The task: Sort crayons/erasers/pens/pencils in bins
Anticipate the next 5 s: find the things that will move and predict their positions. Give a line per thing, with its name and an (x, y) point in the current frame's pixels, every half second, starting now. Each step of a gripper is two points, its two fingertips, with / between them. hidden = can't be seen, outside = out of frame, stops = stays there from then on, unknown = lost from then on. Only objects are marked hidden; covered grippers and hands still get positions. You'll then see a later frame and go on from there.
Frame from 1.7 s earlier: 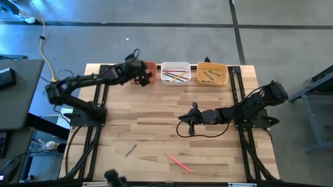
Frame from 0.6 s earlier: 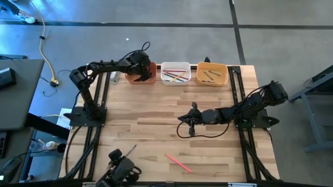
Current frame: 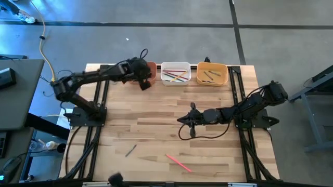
gray crayon: (131, 151) (131, 151) (131, 151) (131, 151) (131, 151) (131, 151) (131, 150) (133, 150) (146, 149) (155, 140) (163, 133)
robot's left gripper: (146, 73)/(146, 73) (139, 108)/(139, 108) (127, 137)/(127, 137) (127, 153)/(127, 153) (126, 153)/(128, 156) (126, 151)/(127, 154) (125, 151)/(126, 152) (128, 151)/(128, 151) (142, 150)/(142, 150) (157, 145)/(157, 145) (163, 134)/(163, 134)
robot's right gripper: (177, 120)/(177, 120) (177, 123)/(177, 123) (177, 123)/(177, 123) (177, 123)/(177, 123) (177, 124)/(177, 124) (177, 124)/(177, 124) (177, 124)/(177, 124) (177, 125)/(177, 125) (178, 126)/(178, 126) (177, 130)/(177, 130) (172, 134)/(171, 128)

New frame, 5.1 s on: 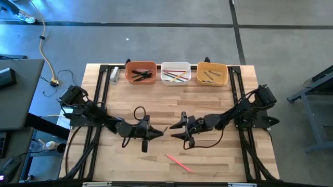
gray crayon: (164, 132) (165, 131) (165, 130) (169, 122) (185, 100) hidden hidden hidden (209, 72) stops
robot's left gripper: (163, 134)/(163, 134) (165, 133)/(165, 133) (165, 132)/(165, 132) (165, 127)/(165, 132) (159, 115)/(160, 119) (155, 113)/(155, 114) stops
robot's right gripper: (171, 135)/(170, 128) (168, 132)/(167, 126) (167, 128)/(167, 128) (168, 122)/(168, 121) (191, 90)/(191, 90) (208, 73)/(208, 73) (209, 74)/(209, 73) (207, 72)/(208, 70) (195, 93)/(195, 93) (194, 126)/(194, 126) (189, 156)/(189, 156)

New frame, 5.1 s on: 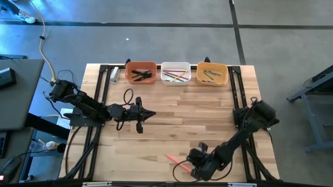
pink pencil: (178, 163) (178, 163) (179, 163) (181, 154) (184, 126) (183, 91) (178, 69) (177, 69) stops
robot's left gripper: (156, 113)/(156, 114) (156, 114)/(156, 114) (156, 114)/(156, 114) (156, 114)/(156, 114) (156, 113)/(156, 113) (154, 111)/(154, 112) (155, 112)/(155, 112) (155, 112)/(155, 112) (155, 112)/(155, 112) (155, 110)/(155, 110) (151, 103)/(151, 103)
robot's right gripper: (189, 160)/(189, 160) (187, 171)/(188, 166) (189, 166)/(190, 164) (190, 158)/(190, 157) (194, 132)/(194, 132) (193, 90)/(193, 90) (186, 72)/(187, 72) (184, 74)/(184, 74) (183, 74)/(183, 74) (183, 73)/(185, 71) (176, 75)/(177, 75)

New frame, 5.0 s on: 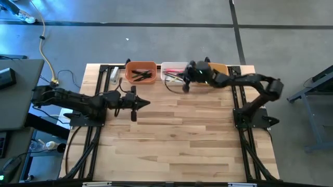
robot's left gripper: (151, 103)/(151, 103) (149, 103)/(149, 103) (148, 102)/(148, 102) (141, 101)/(141, 101) (131, 98)/(131, 98) stops
robot's right gripper: (176, 75)/(177, 75) (193, 94)/(193, 94) (205, 97)/(205, 97) (209, 96)/(209, 96) (210, 92)/(210, 92) (212, 89)/(212, 89) stops

